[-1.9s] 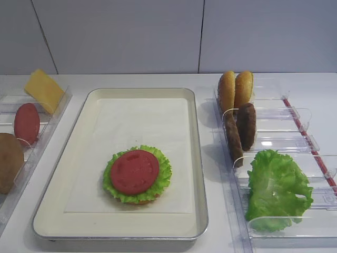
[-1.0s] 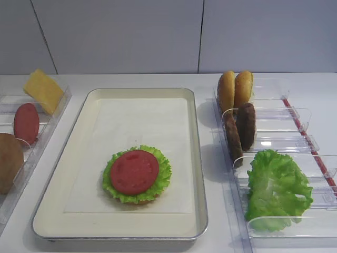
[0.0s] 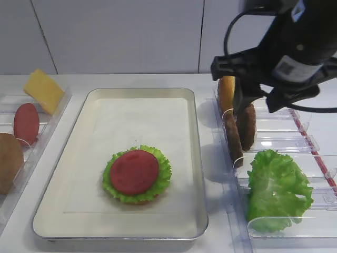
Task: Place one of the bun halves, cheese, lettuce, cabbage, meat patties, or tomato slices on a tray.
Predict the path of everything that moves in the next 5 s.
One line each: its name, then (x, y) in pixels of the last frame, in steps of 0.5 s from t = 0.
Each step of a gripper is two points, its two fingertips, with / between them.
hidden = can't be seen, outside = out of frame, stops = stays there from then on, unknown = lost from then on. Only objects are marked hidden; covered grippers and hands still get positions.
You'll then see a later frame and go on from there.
brown meat patty: (233, 139) (233, 139) (233, 139) (233, 133) (202, 121) (143, 129) (120, 141) (126, 136) (124, 147) (125, 159) (133, 159)
robot's right gripper: (237, 108)/(264, 107) (214, 124)/(238, 123) (215, 134)/(235, 133) (226, 132)/(234, 132) (210, 103)/(218, 104) (139, 119)/(147, 121) (119, 132)/(126, 134) (128, 119)/(134, 122) (125, 134)/(131, 137) (131, 146)/(137, 149) (142, 147)/(147, 149)

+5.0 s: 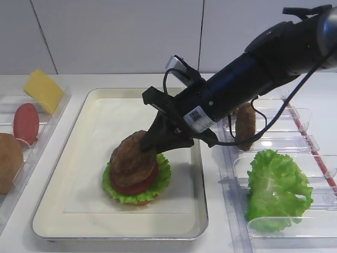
brown meat patty: (134, 159) (135, 160) (132, 163) (130, 165) (130, 166) (132, 168) stops
robot's right gripper: (142, 147)/(147, 150) (145, 150)/(150, 153) (130, 140)/(135, 144) (138, 154)/(143, 157) (143, 157)/(148, 160) (145, 158)/(156, 164) (153, 149)/(168, 157) (181, 123)/(200, 128) (260, 80)/(285, 79) outside outside

